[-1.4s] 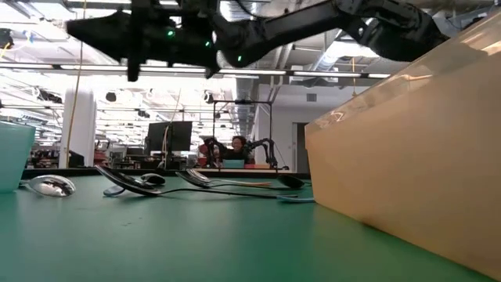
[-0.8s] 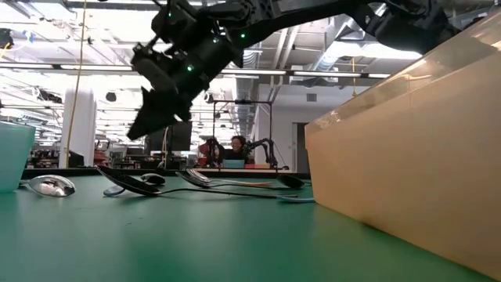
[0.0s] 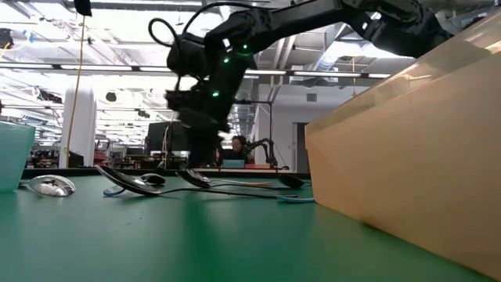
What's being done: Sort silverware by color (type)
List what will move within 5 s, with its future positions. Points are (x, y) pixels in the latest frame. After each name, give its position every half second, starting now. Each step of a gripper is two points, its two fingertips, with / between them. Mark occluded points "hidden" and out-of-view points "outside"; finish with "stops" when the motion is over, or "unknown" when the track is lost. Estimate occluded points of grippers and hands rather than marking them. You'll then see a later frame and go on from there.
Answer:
silver spoon with pink handle: (223, 179) (223, 179) (223, 179) (216, 177) (174, 156) (116, 103) (41, 33) hidden hidden hidden hidden
robot's right gripper: (193, 172)/(199, 169) (220, 181)/(225, 179) (218, 186)/(222, 185) (211, 183)/(211, 183) (167, 158)/(167, 158) (111, 98)/(111, 98) outside outside outside outside outside

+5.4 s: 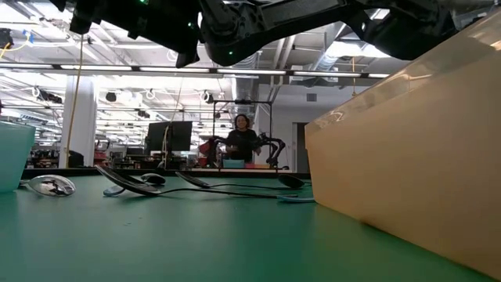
robot's right gripper: outside outside outside outside outside (37, 1)/(50, 11) (178, 50)/(183, 53) (214, 86)/(219, 88) (242, 81)/(246, 84) (283, 24)/(286, 28) (280, 33)/(280, 35)

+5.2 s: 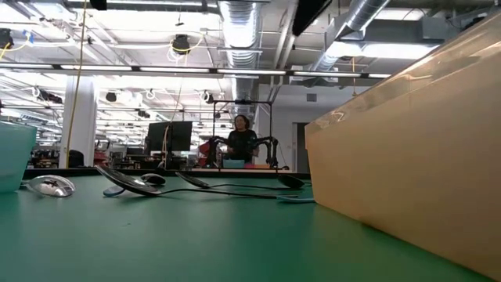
black spoon: (232, 184) (232, 184) (232, 184) (232, 184) (232, 184) (232, 184) (232, 184) (234, 184) (238, 175) (244, 132) (250, 89)
robot's right gripper: (293, 34)/(294, 36) (256, 56)/(258, 62) (257, 137)/(259, 139) (240, 144)/(243, 146) (236, 157)/(240, 157) (233, 183)/(237, 180) (235, 199)/(239, 196) (241, 200)/(241, 200) (238, 181)/(239, 181) (233, 101)/(233, 101) (239, 60)/(240, 61)

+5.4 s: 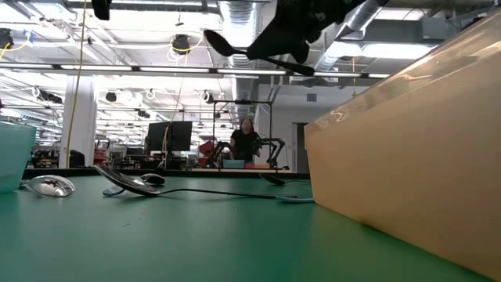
black spoon: (255, 55) (279, 31) (341, 15) (419, 9) (417, 45) (415, 77) hidden hidden hidden hidden hidden
robot's right gripper: (248, 53)/(248, 53) (270, 34)/(270, 35) (313, 9)/(312, 11) outside (435, 30)/(435, 33) (471, 87)/(471, 90) (466, 107)/(467, 109) (466, 113)/(467, 116) outside/(499, 145) (430, 38)/(425, 65) outside/(347, 0)

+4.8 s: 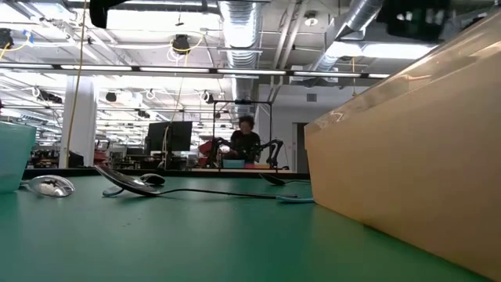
robot's left gripper: outside outside outside outside outside (174, 21)/(175, 11) (173, 27)/(175, 18) (172, 30)/(174, 22) (168, 7)/outside outside outside
robot's right gripper: outside/(383, 20) outside (237, 16)/(241, 25) (230, 43)/(234, 51) (222, 68)/(226, 74) (218, 65)/(223, 72) (217, 69)/(222, 75) (215, 66)/(220, 73) (214, 66)/(219, 73) (210, 61)/(215, 68) (209, 56)/(214, 64)

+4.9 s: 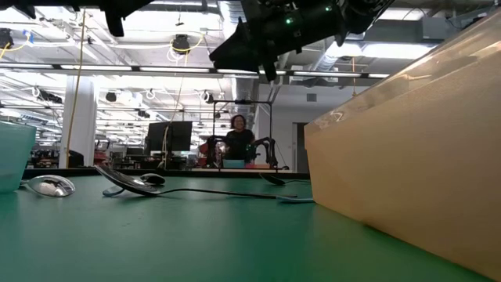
robot's left gripper: outside (158, 2)/outside (165, 16)/(166, 3) (164, 5)/outside (165, 8)/outside (165, 11)/outside (166, 12)/outside (166, 13)/outside (167, 33)/(167, 20) (166, 30)/(162, 18) (171, 38)/(167, 26)
robot's right gripper: (209, 58)/(214, 66) (208, 54)/(213, 60) (208, 53)/(215, 62) (205, 38)/(211, 49) (204, 29)/(211, 40) outside/(206, 6) outside outside/(204, 7) (230, 76)/(235, 83) (236, 86)/(241, 94) (246, 108)/(252, 113)

